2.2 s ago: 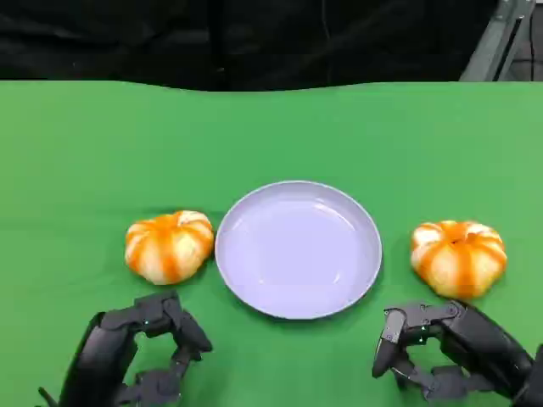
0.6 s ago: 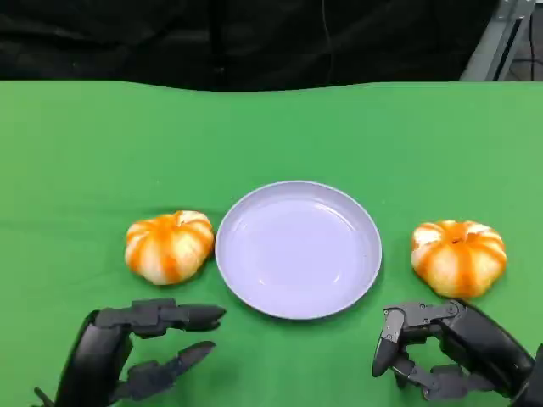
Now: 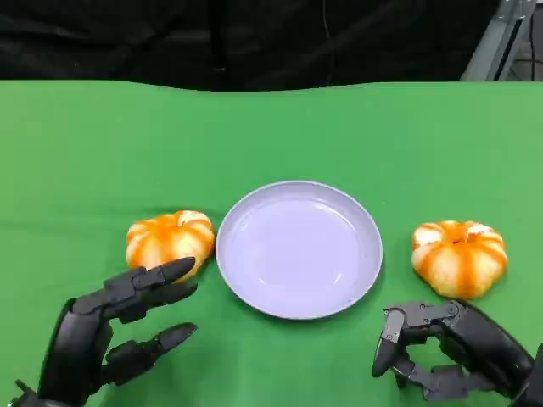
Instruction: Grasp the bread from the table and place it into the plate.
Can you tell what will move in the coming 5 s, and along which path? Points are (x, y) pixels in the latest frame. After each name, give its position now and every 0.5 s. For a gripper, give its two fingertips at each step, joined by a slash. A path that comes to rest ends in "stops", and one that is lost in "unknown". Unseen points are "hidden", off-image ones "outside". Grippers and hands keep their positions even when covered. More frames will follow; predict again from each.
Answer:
left gripper: (195, 326)/(193, 261) (191, 322)/(187, 253) (187, 318)/(181, 245) (173, 293)/(164, 213) (167, 282)/(157, 199) (166, 281)/(156, 198) (165, 280)/(154, 197) (165, 280)/(154, 197) (165, 279)/(155, 197) stops

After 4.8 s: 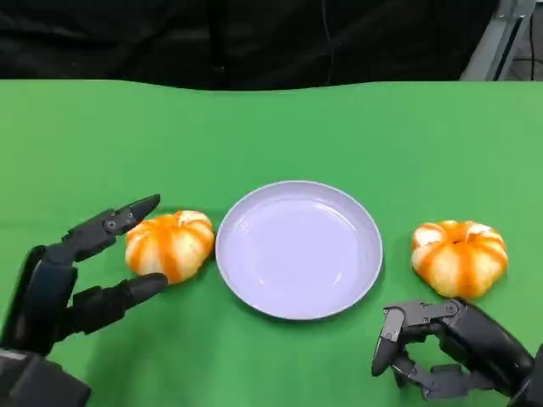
left gripper: (165, 278)/(159, 198) (165, 278)/(159, 198) (166, 278)/(159, 198) (166, 277)/(160, 197) (166, 276)/(160, 195) (166, 276)/(161, 196) (166, 276)/(166, 200) (166, 272)/(169, 198) (176, 271)/(182, 197) (182, 273)/(187, 199) (182, 276)/(187, 201)

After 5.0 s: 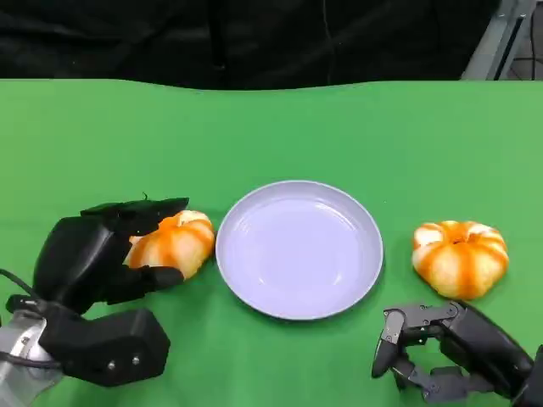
orange-striped bread bun: (170, 247) (170, 247) (170, 247) (172, 246) (171, 244) (165, 241) (155, 235) (154, 219) (174, 199) (223, 201) (257, 212)
left gripper: (182, 276)/(187, 201) (186, 286)/(193, 216) (192, 293)/(206, 224) (190, 287)/(206, 221) (179, 281)/(204, 221) (175, 276)/(199, 221) (170, 271)/(189, 220) (173, 257)/(188, 207) (192, 240)/(209, 190) (235, 245)/(258, 195) (264, 254)/(291, 206)

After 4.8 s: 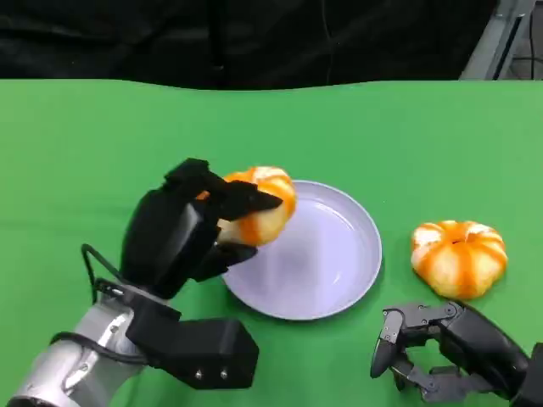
orange-striped bread bun: (247, 207) (269, 217) (288, 228) (298, 240) (297, 253) (296, 263) stops
left gripper: (256, 251)/(282, 202) (273, 257)/(302, 211) (288, 264)/(320, 219) (297, 271)/(329, 222) (304, 267)/(328, 202) (305, 256)/(318, 176) (278, 215)/(277, 125) (240, 197)/(229, 101) (197, 215)/(183, 121) (172, 250)/(159, 160) (174, 307)/(165, 221)
right gripper: (388, 360)/(372, 376) (386, 362)/(371, 378) (385, 364)/(370, 381) (385, 365)/(370, 382) (386, 365)/(370, 382) (386, 366)/(371, 383) (386, 367)/(371, 384) (387, 369)/(372, 386) (388, 370)/(374, 386) stops

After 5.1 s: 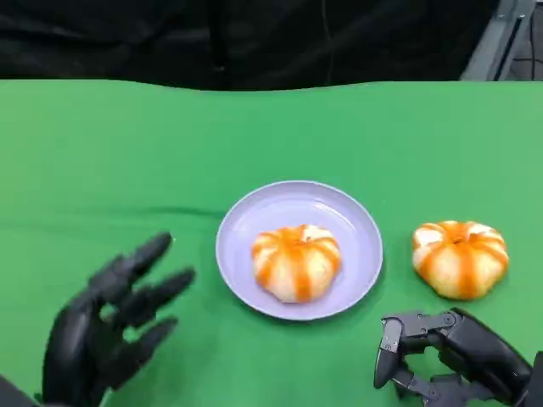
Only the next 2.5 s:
left gripper: (176, 321)/(169, 236) (189, 348)/(180, 271) (188, 349)/(196, 306) (170, 346)/(198, 346) (166, 345)/(191, 349) (165, 344)/(187, 350)

